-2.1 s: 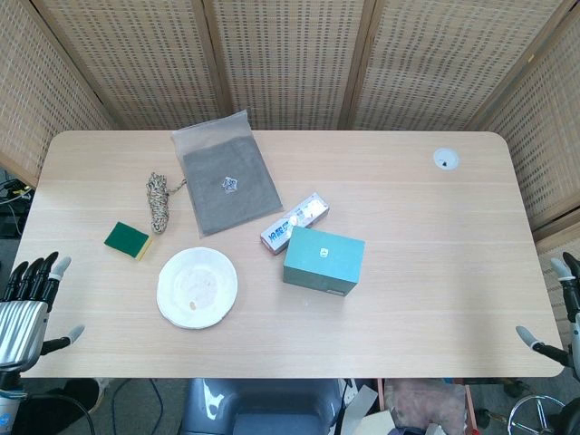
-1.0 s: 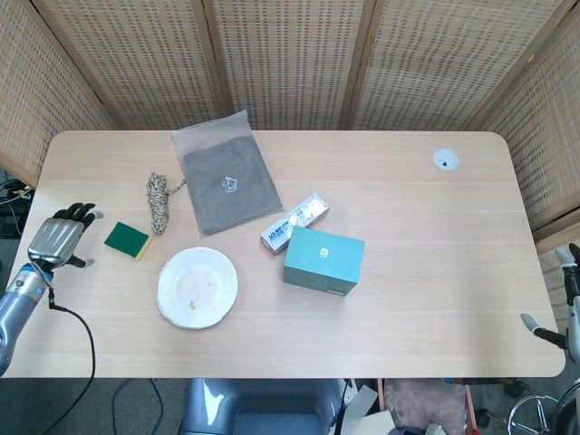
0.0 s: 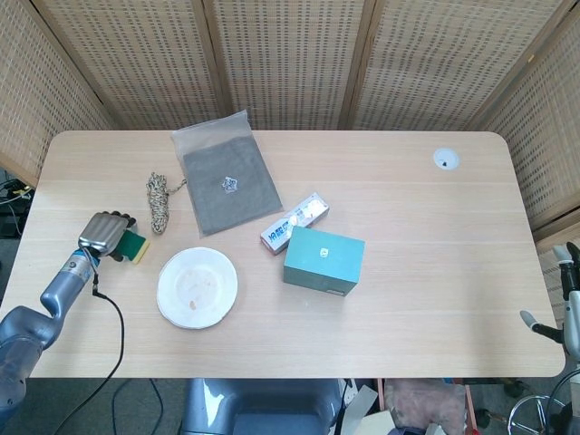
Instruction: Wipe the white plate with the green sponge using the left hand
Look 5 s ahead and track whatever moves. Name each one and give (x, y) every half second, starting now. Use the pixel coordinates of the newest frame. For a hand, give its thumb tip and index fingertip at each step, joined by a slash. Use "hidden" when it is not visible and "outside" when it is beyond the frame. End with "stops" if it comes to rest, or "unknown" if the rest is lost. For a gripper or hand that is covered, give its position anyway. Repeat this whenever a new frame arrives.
green and yellow sponge: (127, 243) (137, 237) (175, 276) (190, 303) (188, 297) (188, 297) (192, 286) (196, 293) (201, 291) stops
left hand: (126, 259)/(136, 227) (134, 255)/(146, 221) (167, 291)/(187, 260) (180, 316)/(207, 294) (179, 310)/(207, 287) (179, 311)/(207, 288) (182, 300)/(210, 275) (186, 306)/(215, 282) (190, 304)/(219, 282) stops

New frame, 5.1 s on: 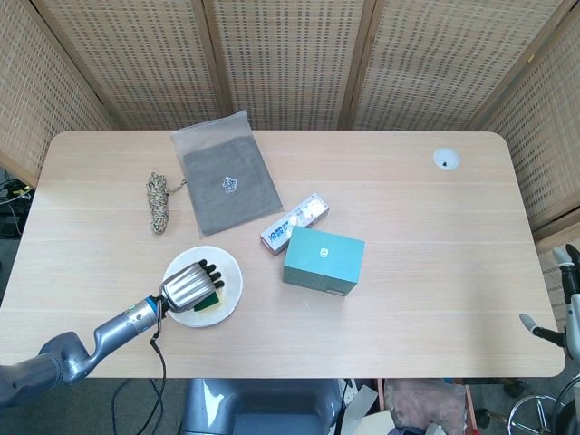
green and yellow sponge: (202, 295) (205, 287) (207, 285) (208, 281) (206, 280) (205, 280) (205, 286) (207, 288) (206, 291) (202, 286) (180, 255)
left hand: (192, 308)/(221, 285) (195, 302)/(223, 279) (199, 300)/(228, 286) (199, 296)/(229, 285) (198, 295)/(228, 286) (197, 297)/(227, 290) (197, 303)/(227, 300) (200, 305)/(229, 303) (199, 308)/(228, 306) (195, 303)/(225, 300) (176, 272)/(203, 261)

